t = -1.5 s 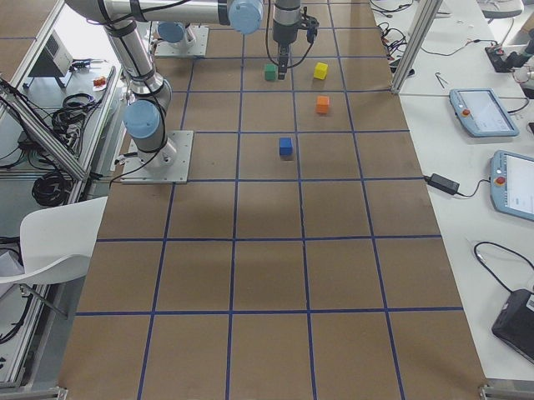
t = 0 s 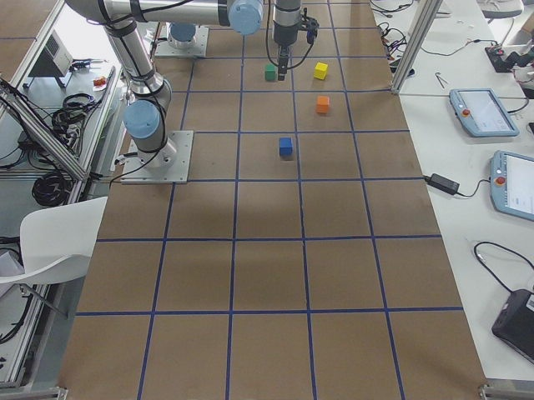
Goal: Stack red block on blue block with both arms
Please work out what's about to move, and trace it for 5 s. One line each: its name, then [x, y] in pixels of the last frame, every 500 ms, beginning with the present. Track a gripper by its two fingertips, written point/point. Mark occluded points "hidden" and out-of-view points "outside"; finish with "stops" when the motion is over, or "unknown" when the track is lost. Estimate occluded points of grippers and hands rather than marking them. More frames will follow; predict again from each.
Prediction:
red block: hidden hidden hidden hidden hidden hidden [295, 73] [291, 86] [289, 92] stops
robot's left gripper: [277, 9]/[279, 19] [276, 18]/[278, 27] [275, 23]/[277, 33] [282, 23]/[283, 29] [297, 20]/[298, 26] [298, 44]/[298, 51] [293, 69]/[293, 75] [288, 83]/[288, 90] [287, 82]/[286, 92] [297, 48]/[298, 59] outside/[307, 6]

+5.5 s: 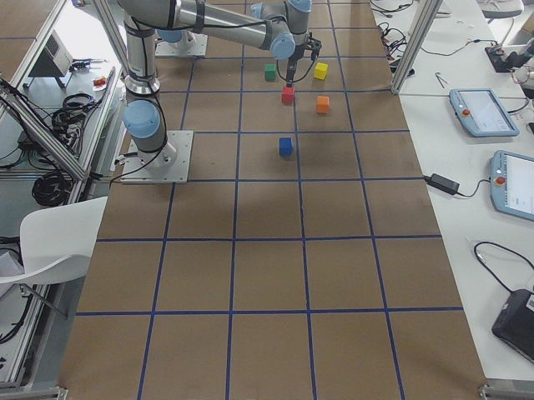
red block: [288, 95] [287, 96] [287, 95] [288, 93] [288, 94] [286, 109] [284, 124] [285, 134] stops
robot's right gripper: [291, 74]/[288, 88] [293, 81]/[289, 94] [293, 86]/[289, 99] [291, 91]/[288, 99] [295, 89]/[292, 96] [290, 106]/[288, 115] [289, 127]/[288, 137] [291, 132]/[291, 142] stops

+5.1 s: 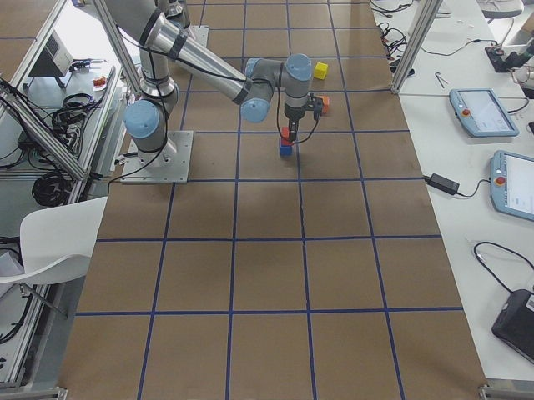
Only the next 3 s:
robot's right gripper: [292, 132]/[291, 142] [291, 133]/[290, 143] [290, 132]/[289, 144] [294, 127]/[293, 143] [298, 101]/[296, 117] [295, 70]/[292, 85] [302, 61]/[299, 76]

